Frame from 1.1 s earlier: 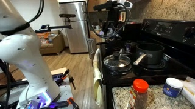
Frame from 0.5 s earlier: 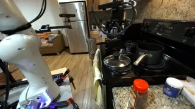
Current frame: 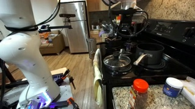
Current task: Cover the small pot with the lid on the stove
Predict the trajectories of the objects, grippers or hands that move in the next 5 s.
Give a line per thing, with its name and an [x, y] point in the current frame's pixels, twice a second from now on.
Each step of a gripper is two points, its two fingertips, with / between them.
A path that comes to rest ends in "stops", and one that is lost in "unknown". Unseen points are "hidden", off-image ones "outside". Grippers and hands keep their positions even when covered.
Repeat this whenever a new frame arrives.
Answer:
steel lid with metal handle: [122, 54] [122, 54] [122, 54] [122, 54] [122, 54] [122, 53] [121, 53] [122, 48] [123, 42] [133, 34] [144, 34]
black robot gripper: [119, 38]/[134, 38] [120, 40]/[134, 40] [120, 41]/[133, 41] [119, 44]/[131, 45] [117, 50]/[128, 50] [117, 52]/[125, 52] [118, 52]/[122, 52] [120, 46]/[123, 46] [121, 40]/[124, 40] [130, 32]/[134, 33] [141, 32]/[145, 32]

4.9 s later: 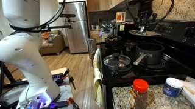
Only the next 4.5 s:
steel lid with metal handle: [143, 33] [147, 40] [149, 44] [149, 45] [150, 46] stops
black robot gripper: [140, 31]/[144, 31] [144, 38]/[148, 39] [146, 42]/[150, 43] [147, 43]/[151, 44] [147, 44]/[151, 44] [144, 45]/[154, 45] [136, 40]/[148, 41] [128, 36]/[143, 37] [116, 40]/[130, 41] [105, 45]/[120, 46]

